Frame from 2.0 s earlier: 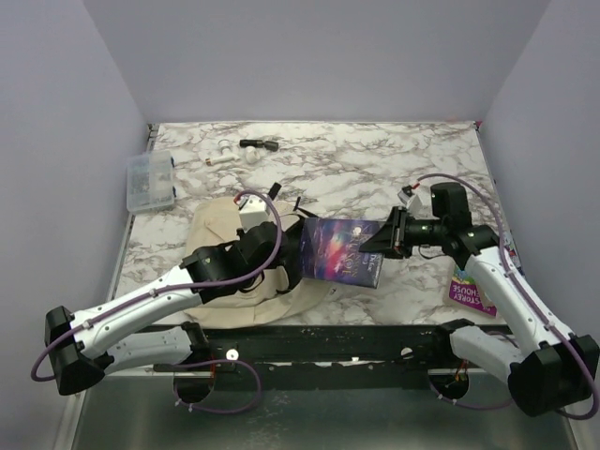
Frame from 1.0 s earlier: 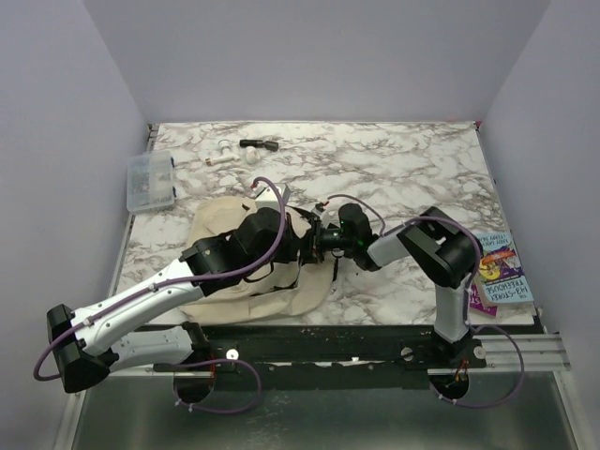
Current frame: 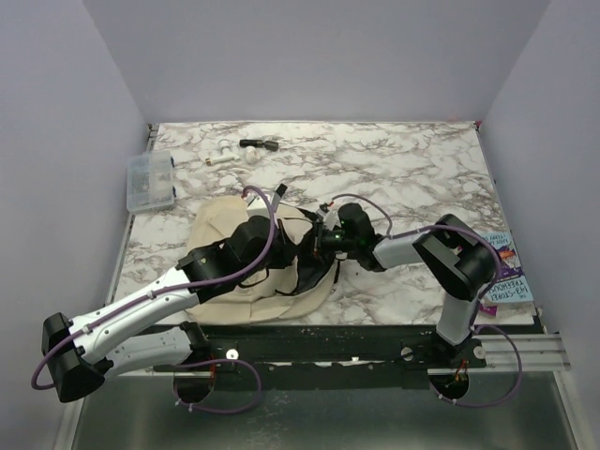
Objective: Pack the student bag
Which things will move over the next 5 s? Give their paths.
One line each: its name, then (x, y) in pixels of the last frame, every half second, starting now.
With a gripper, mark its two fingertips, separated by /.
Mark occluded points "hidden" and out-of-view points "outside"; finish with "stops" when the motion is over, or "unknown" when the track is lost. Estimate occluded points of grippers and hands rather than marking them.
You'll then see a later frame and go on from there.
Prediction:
light blue Treehouse book: (502, 268) (502, 268) (498, 268) (493, 268) (493, 268) (495, 267) (494, 256) (492, 245) (458, 206) (350, 187) (315, 217)
robot's left gripper: (297, 247)/(297, 247) (288, 249)/(288, 249) (299, 258)/(299, 258) (300, 261)/(325, 266) (306, 271)/(324, 282) (303, 277)/(319, 289) (303, 277)/(320, 289) (303, 279)/(322, 289) (296, 274)/(316, 283) (258, 249)/(283, 249) (244, 245)/(265, 240)
robot's right gripper: (285, 258)/(286, 260) (293, 253)/(298, 259) (352, 221)/(370, 228) (477, 218)/(490, 248) (523, 267)/(521, 301) (514, 271)/(510, 303) (504, 263)/(499, 289) (505, 263)/(504, 270) (487, 222)/(487, 224) (380, 188)/(381, 190) (328, 219)/(327, 220)

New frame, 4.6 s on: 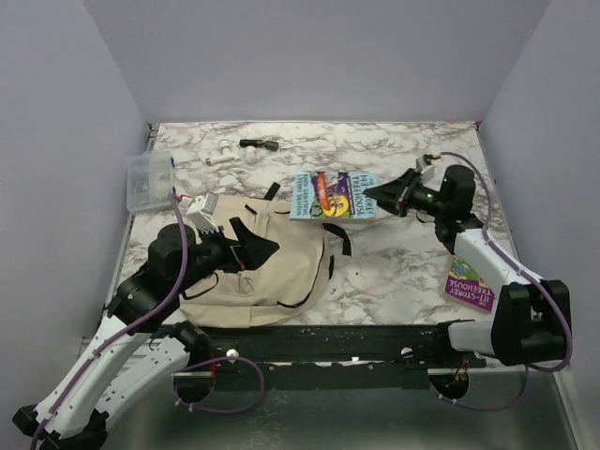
light blue Treehouse book: (335, 195) (311, 220) (299, 241) (309, 241) (339, 202) (353, 206) (363, 224) (357, 240) (330, 248) (302, 247) (274, 261)
robot's left gripper: (253, 246)/(278, 245) (252, 247)/(270, 243) (278, 252)/(279, 251) (288, 251)/(289, 250) (275, 261)/(293, 253) (295, 263)/(325, 266) (305, 259)/(321, 264) (295, 245)/(295, 245) (294, 246)/(294, 246) (299, 251)/(299, 251) (300, 249)/(300, 249)
robot's right gripper: (365, 194)/(365, 196) (325, 221)/(325, 223) (331, 227)/(326, 235) (334, 247)/(333, 250) (356, 215)/(356, 217) (396, 211)/(400, 213) (392, 234)/(395, 236) (374, 247)/(376, 248) (343, 256)/(345, 258) (324, 240)/(325, 243) (276, 257)/(278, 259)

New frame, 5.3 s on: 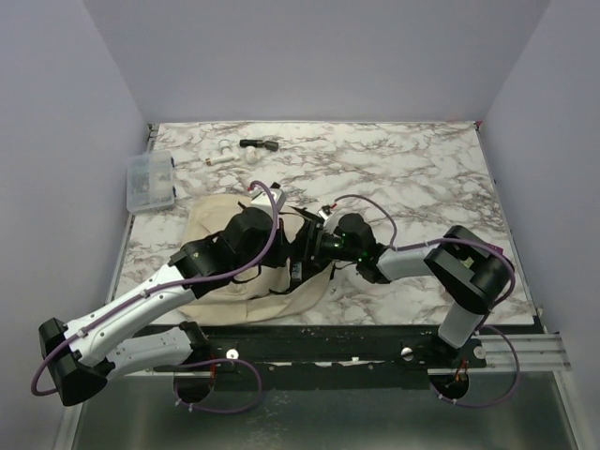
purple and green Treehouse book: (473, 271) (473, 271) (473, 271) (473, 271) (473, 271) (473, 271) (473, 271) (419, 238) (399, 224) (393, 223) (374, 223)
robot's left gripper: (293, 249)/(293, 249) (292, 249)/(292, 249) (285, 249)/(285, 249) (283, 252)/(283, 252) (284, 254)/(284, 254) (279, 259)/(300, 262) (276, 264)/(301, 270) (278, 265)/(304, 269) (282, 268)/(307, 271) (304, 252)/(330, 255) (341, 247)/(367, 244)
robot's right gripper: (279, 256)/(287, 263) (275, 260)/(276, 261) (285, 258)/(294, 265) (277, 255)/(280, 258) (345, 237)/(361, 246) (465, 234)/(474, 263) (497, 255)/(500, 286) (419, 229)/(433, 254) (401, 208)/(425, 225) (420, 209)/(438, 225) (387, 239)/(397, 253)

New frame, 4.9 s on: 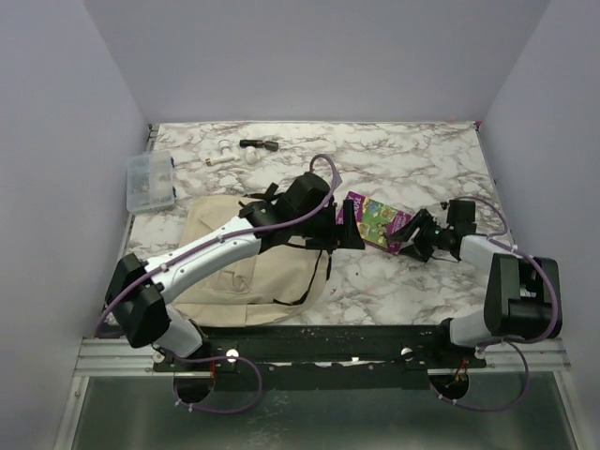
purple and green Treehouse book: (374, 222) (374, 225) (372, 225) (368, 224) (367, 220) (368, 216) (369, 213) (372, 206) (380, 190) (393, 171) (395, 169)
robot's left gripper: (338, 246)/(364, 244) (354, 240)/(379, 231) (363, 238)/(387, 230) (357, 242)/(379, 233) (351, 246)/(376, 237) (357, 244)/(379, 227) (358, 247)/(374, 225) (366, 221)/(369, 216) (370, 199)/(371, 195) (382, 191)/(383, 186) (387, 196)/(387, 191)
robot's right gripper: (391, 236)/(401, 249) (400, 205)/(414, 218) (400, 216)/(410, 225) (396, 222)/(399, 225) (395, 223)/(395, 223) (400, 225)/(400, 225) (401, 222)/(401, 223) (404, 219)/(404, 219) (404, 208)/(407, 230) (406, 199)/(403, 224) (410, 186)/(405, 213)

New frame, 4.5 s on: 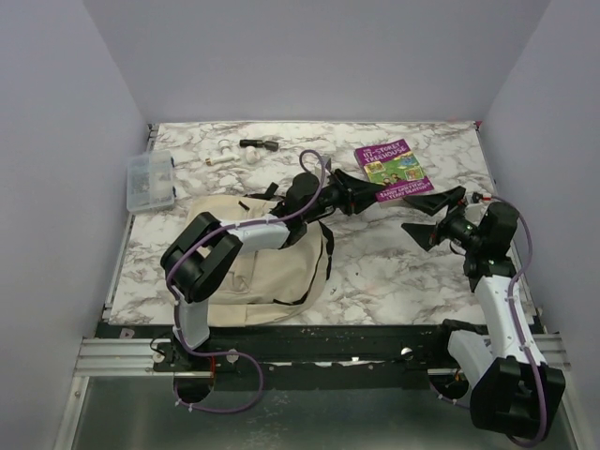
purple and green Treehouse book: (393, 171) (395, 169) (397, 166) (400, 164) (400, 167) (393, 165) (379, 168) (371, 186) (372, 225) (356, 247) (323, 257)
robot's left gripper: (383, 191)/(383, 186) (387, 196)/(387, 191) (388, 194)/(388, 189) (390, 186)/(390, 182) (390, 187)/(390, 183) (386, 188)/(386, 183) (376, 190)/(377, 186) (322, 240)/(347, 237) (303, 254)/(328, 262) (294, 250)/(294, 250) (273, 245)/(273, 245)
robot's right gripper: (407, 198)/(403, 224) (410, 186)/(405, 213) (406, 191)/(403, 216) (409, 184)/(405, 210) (411, 176)/(406, 202) (410, 180)/(408, 191) (396, 185)/(396, 187) (390, 192)/(393, 195) (392, 232)/(395, 234) (384, 250)/(387, 252) (339, 259)/(341, 261)

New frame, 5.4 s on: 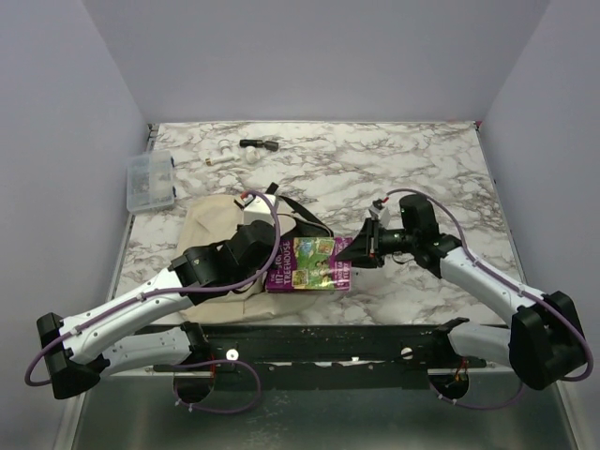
purple and green Treehouse book: (309, 264) (315, 245) (291, 250) (272, 255) hidden hidden hidden hidden hidden hidden hidden
robot's left gripper: (275, 246)/(275, 246) (286, 246)/(286, 246) (295, 248)/(295, 248) (293, 252)/(293, 252) (294, 254)/(294, 254) (290, 257)/(290, 257) (293, 259)/(303, 259) (243, 270)/(268, 262) (215, 289)/(238, 277) (222, 293)/(249, 283) (248, 299)/(266, 285)
robot's right gripper: (338, 258)/(340, 261) (336, 242)/(338, 244) (291, 244)/(293, 247) (293, 252)/(304, 260) (276, 261)/(278, 262) (305, 260)/(316, 262) (318, 298)/(331, 295) (276, 309)/(286, 301) (261, 295)/(269, 289) (272, 305)/(273, 304) (273, 315)/(273, 315)

